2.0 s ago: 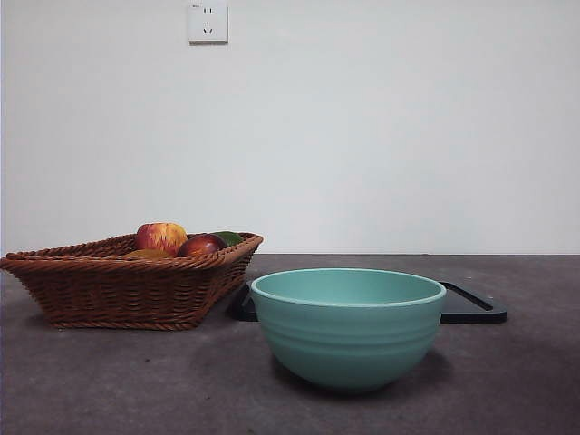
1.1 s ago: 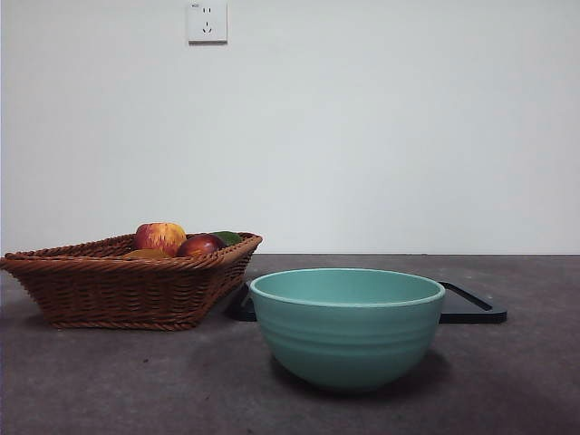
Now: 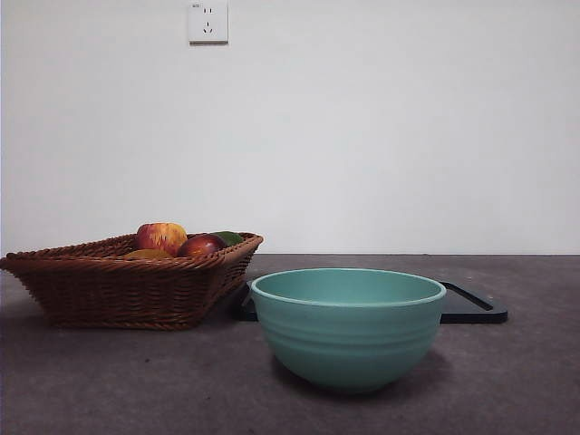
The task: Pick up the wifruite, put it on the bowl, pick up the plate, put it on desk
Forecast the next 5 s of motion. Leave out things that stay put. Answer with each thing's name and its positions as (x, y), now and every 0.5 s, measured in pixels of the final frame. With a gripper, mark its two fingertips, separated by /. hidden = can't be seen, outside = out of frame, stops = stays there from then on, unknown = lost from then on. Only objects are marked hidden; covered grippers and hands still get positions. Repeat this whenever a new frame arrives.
brown kiwi fruit: (146, 272) (146, 272) (146, 272) (146, 272) (146, 272) (144, 272) (195, 146) (292, 176) (331, 278) (348, 325) (352, 326)
left gripper: outside outside outside (39, 78)/(58, 74) (93, 209)/(147, 205) (119, 270)/(170, 267) (170, 148)/(228, 140) (268, 171)/(336, 171) (309, 275)/(376, 283) (319, 289)/(382, 294) (320, 173)/(381, 152)

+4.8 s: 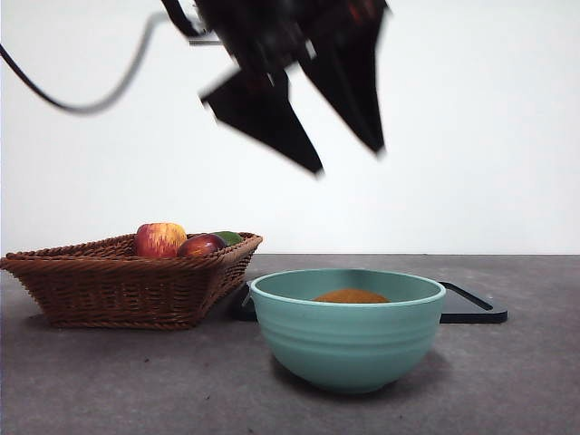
brown kiwi fruit: (352, 326) (352, 326) (352, 326) (352, 326) (352, 326) (351, 325) (350, 307) (346, 234) (357, 235) (353, 268) hidden
teal bowl: (348, 328) (348, 328) (348, 328) (348, 328) (348, 328) (348, 329) (346, 312) (342, 237) (353, 237) (348, 272) (346, 275)
left gripper: (320, 173)/(381, 152) outside (43, 77)/(82, 1) stops
right gripper: outside outside outside (529, 38)/(577, 113) (427, 209)/(478, 234) (405, 274)/(436, 282) (402, 287)/(412, 288) (391, 219)/(399, 220) (394, 224)/(400, 225) (383, 254)/(398, 256) (387, 174)/(418, 181)

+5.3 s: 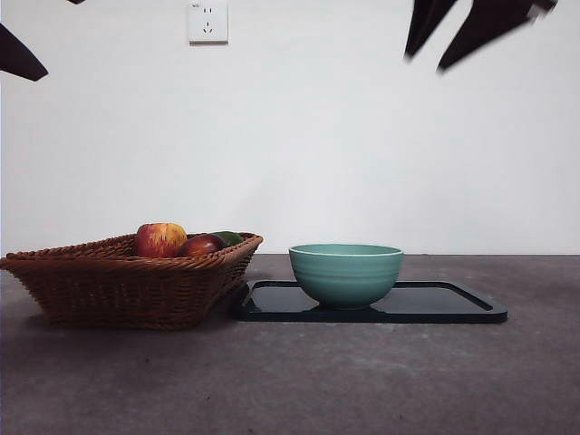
left gripper: (43, 78)/(81, 2) (43, 78)/(81, 2) (43, 78)/(81, 2) (65, 69)/(103, 1) (162, 63)/(200, 20) (276, 128)/(313, 102) (326, 221)/(362, 216) (335, 261)/(369, 258) (335, 272)/(368, 270) (335, 275)/(366, 274) (339, 276)/(364, 275)
right gripper: (408, 58)/(440, 71) (514, 3)/(546, 12) outside outside outside outside outside outside outside outside outside

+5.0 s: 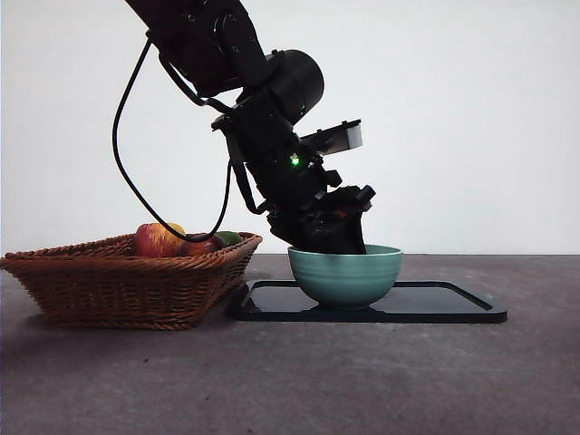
brown kiwi fruit: hidden (337, 104) (181, 23) (130, 161) hidden (139, 275) stops
left gripper: (339, 276)/(364, 275) (320, 98)/(353, 89) (160, 14)/(203, 9) (109, 151)/(155, 148) (107, 252)/(156, 250) (116, 161)/(169, 139) (88, 111)/(138, 69) (50, 88)/(95, 28) (43, 84)/(87, 21) stops
right gripper: outside outside outside outside outside outside outside outside (503, 26)/(552, 73) (397, 136)/(449, 156) (371, 236)/(413, 246)

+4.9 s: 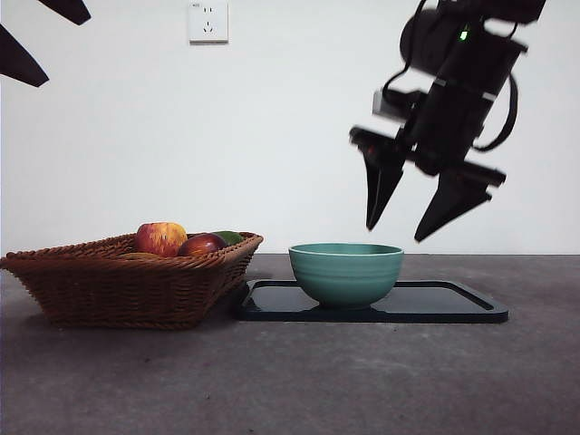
teal bowl: (346, 275) (346, 273) (347, 208) (409, 31) (414, 166) (371, 287) (359, 331) stops
left gripper: (43, 84)/(86, 21) (43, 84)/(85, 22) (43, 85)/(84, 23) (42, 85)/(83, 23) (42, 85)/(83, 23) (41, 86)/(82, 23) (38, 88)/(80, 25) (38, 88)/(80, 25) (39, 87)/(79, 27) (42, 80)/(73, 35) (50, 67)/(64, 50)
right gripper: (370, 229)/(418, 241) (378, 261)/(393, 264) (387, 200)/(394, 202) (456, 29)/(466, 34) (464, 145)/(475, 150) (415, 266)/(427, 269) (398, 289)/(418, 293) (409, 184)/(460, 204) (486, 36)/(528, 99) (517, 39)/(548, 94) (524, 56)/(539, 77)

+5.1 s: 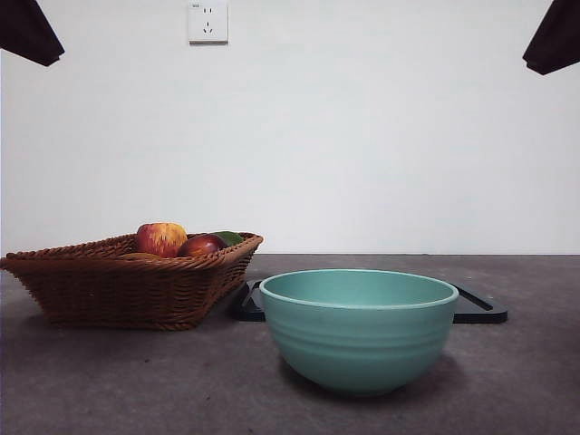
right gripper: (526, 61)/(536, 72) (526, 61)/(536, 72) (526, 61)/(536, 72) (526, 61)/(536, 72) (526, 61)/(536, 72) (526, 61)/(536, 72) (526, 61)/(536, 72) (521, 53)/(530, 64) (513, 42)/(522, 53) outside outside

